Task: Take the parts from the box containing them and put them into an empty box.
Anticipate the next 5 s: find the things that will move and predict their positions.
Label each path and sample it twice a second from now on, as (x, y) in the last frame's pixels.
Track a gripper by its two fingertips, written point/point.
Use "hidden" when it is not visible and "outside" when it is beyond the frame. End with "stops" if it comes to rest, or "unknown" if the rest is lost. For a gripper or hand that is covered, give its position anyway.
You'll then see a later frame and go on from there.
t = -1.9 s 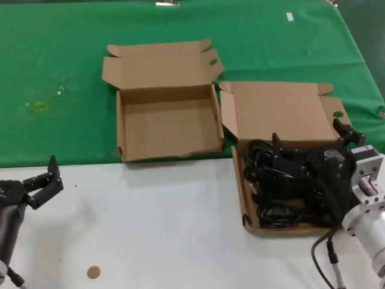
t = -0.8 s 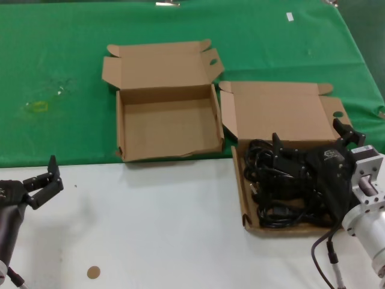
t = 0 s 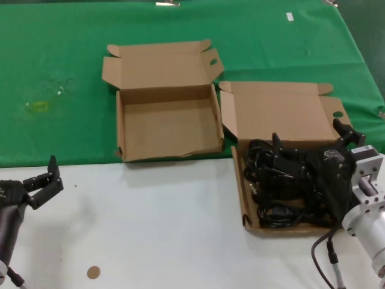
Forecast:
robot's left gripper: outside/(54, 157) outside/(54, 157) outside/(52, 155) outside/(44, 152) (13, 151)/(33, 150) (20, 150)/(26, 149) stops
robot's right gripper: (277, 137)/(336, 123) (277, 137)/(336, 123) (278, 137)/(336, 124) (277, 141)/(334, 125) (277, 152)/(331, 128) (279, 162)/(331, 133) (277, 175)/(328, 144) (285, 184)/(327, 141) (294, 188)/(330, 142) (289, 197)/(316, 151) (293, 188)/(309, 160)

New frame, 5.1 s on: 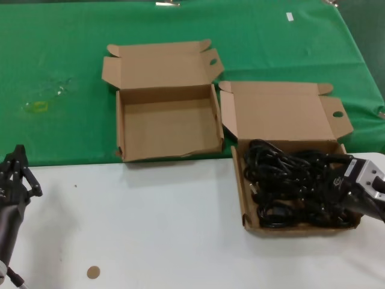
black bundled power cord: (287, 165) (288, 164) (289, 157) (269, 129) (228, 112) (195, 108) (180, 104) (172, 104) (170, 114) stops
robot's right gripper: (293, 187)/(308, 160) (292, 180)/(298, 167) (292, 167)/(296, 157) (270, 135)/(275, 125) (227, 116)/(231, 106) (190, 109)/(193, 100) (171, 101)/(174, 92) (168, 104)/(171, 95) (167, 108)/(171, 92) (165, 110)/(174, 82) (161, 123)/(181, 79)

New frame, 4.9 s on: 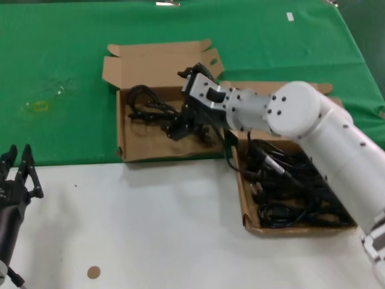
robot's left gripper: (19, 150)/(27, 149) (9, 152)/(36, 150) outside/(46, 153) outside/(52, 155) outside/(54, 157) stops
robot's right gripper: (161, 120)/(179, 79) (164, 127)/(195, 82) (182, 127)/(223, 90) (213, 129)/(262, 102) (253, 134)/(308, 116) (270, 137)/(327, 123) stops

